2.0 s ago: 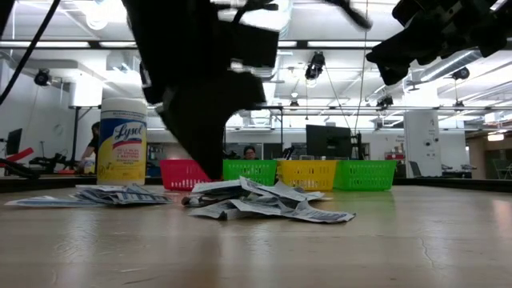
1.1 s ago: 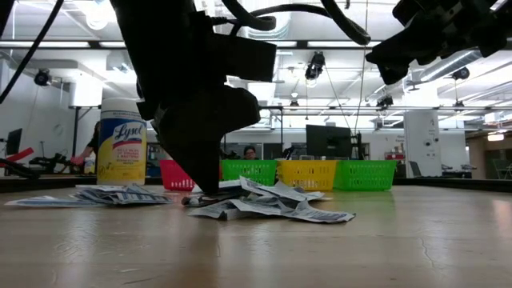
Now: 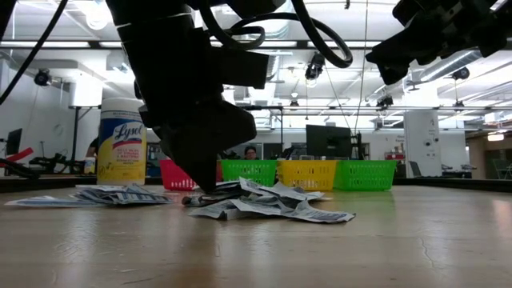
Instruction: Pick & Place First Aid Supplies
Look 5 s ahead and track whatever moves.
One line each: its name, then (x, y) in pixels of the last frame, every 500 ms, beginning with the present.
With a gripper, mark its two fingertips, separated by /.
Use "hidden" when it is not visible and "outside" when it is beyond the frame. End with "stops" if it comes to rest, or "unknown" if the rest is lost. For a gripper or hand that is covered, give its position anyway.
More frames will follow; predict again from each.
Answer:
small white first aid packet: (217, 186) (210, 186) (202, 186) (194, 187) (188, 188) stops
dark printed first aid packet: (214, 197) (218, 192) (218, 190) stops
robot's left gripper: (204, 179)/(210, 187) (200, 190)/(201, 191) (191, 160)/(191, 160) (185, 155)/(185, 155) (168, 147)/(177, 158) (183, 119)/(191, 127) (220, 141)/(235, 128) (259, 134)/(272, 120) (293, 127)/(307, 111) (327, 161)/(352, 155) (299, 157)/(324, 153)

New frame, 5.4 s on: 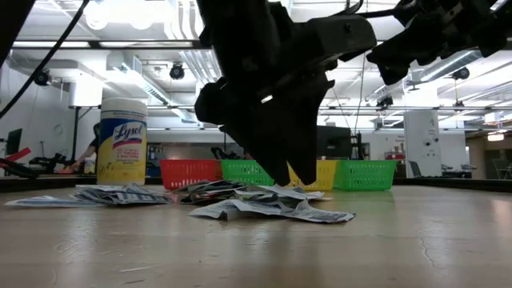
white printed first aid packet: (318, 213) (318, 214) (320, 190) (328, 128) (331, 55) (325, 21) (315, 66) (307, 107) (301, 137) (300, 151) (299, 159)
robot's left gripper: (285, 180)/(309, 178) (288, 195)/(312, 196) (285, 221)/(306, 224) (312, 209)/(313, 209) (331, 27)/(331, 27) (337, 13)/(337, 13) (311, 57)/(311, 57) (301, 92)/(301, 92) (302, 136)/(302, 136) (299, 152)/(299, 152) (297, 156)/(297, 156)
robot's right gripper: (372, 53)/(367, 57) (372, 52)/(367, 58) (372, 53)/(367, 58) (372, 52)/(367, 58) (372, 53)/(367, 57) (372, 52)/(367, 57) (370, 50)/(365, 55) (355, 56)/(354, 59) stops

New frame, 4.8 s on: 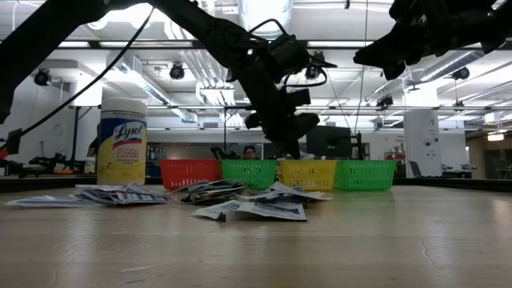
robot's left gripper: (296, 155)/(296, 155) (295, 159)/(296, 159) (294, 131)/(302, 131) (257, 109)/(264, 102) (191, 153)/(191, 153) (195, 163)/(197, 166) (191, 171)/(193, 175) (187, 185)/(187, 191) (189, 185)/(191, 190) (186, 189)/(187, 192) (184, 190)/(184, 193)

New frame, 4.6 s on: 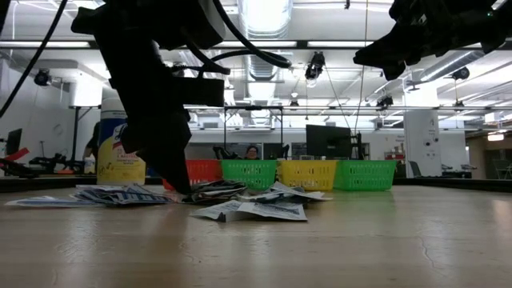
robot's left gripper: (186, 189)/(186, 192) (185, 188)/(186, 192) (182, 195)/(183, 198) (197, 183)/(198, 186) (180, 187)/(181, 189) (185, 185)/(187, 189) (181, 192)/(183, 199) (187, 187)/(189, 195) (185, 192)/(187, 201) (188, 192)/(191, 201) (188, 196)/(189, 202)

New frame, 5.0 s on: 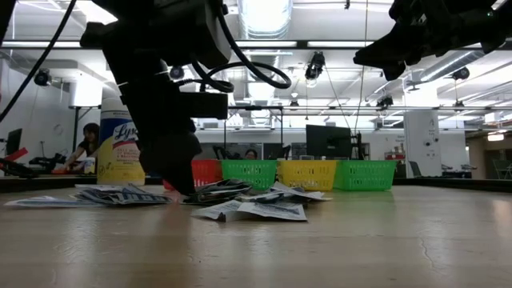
small white first aid packet: (189, 193) (192, 191) (238, 111) hidden hidden (310, 55) (298, 115) hidden hidden hidden hidden
robot's left gripper: (188, 196)/(189, 202) (189, 207)/(189, 207) (231, 106)/(231, 106) (296, 38)/(296, 38) outside (296, 58)/(296, 58) (293, 111)/(293, 111) (298, 152)/(298, 152) (298, 162)/(298, 162) (296, 162)/(300, 162) (274, 113)/(283, 105)
robot's right gripper: (355, 57)/(353, 61) (355, 57)/(353, 61) (355, 57)/(353, 61) (355, 58)/(353, 61) (355, 58)/(353, 62) (355, 58)/(353, 62) (354, 64)/(353, 68) (358, 81)/(358, 83) stops

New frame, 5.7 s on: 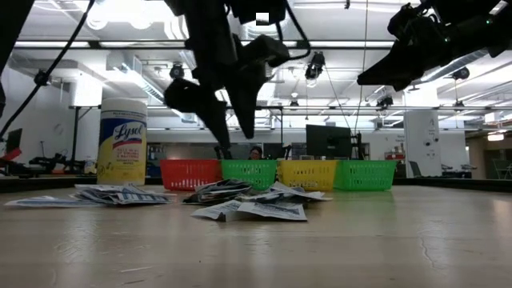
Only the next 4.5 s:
robot's left gripper: (228, 145)/(249, 136) (221, 155)/(245, 147) (230, 151)/(254, 143) (248, 133)/(274, 124) (218, 149)/(243, 154) (221, 166)/(247, 172) (209, 172)/(234, 180) (209, 175)/(236, 184) (200, 171)/(226, 181) (206, 169)/(233, 177)

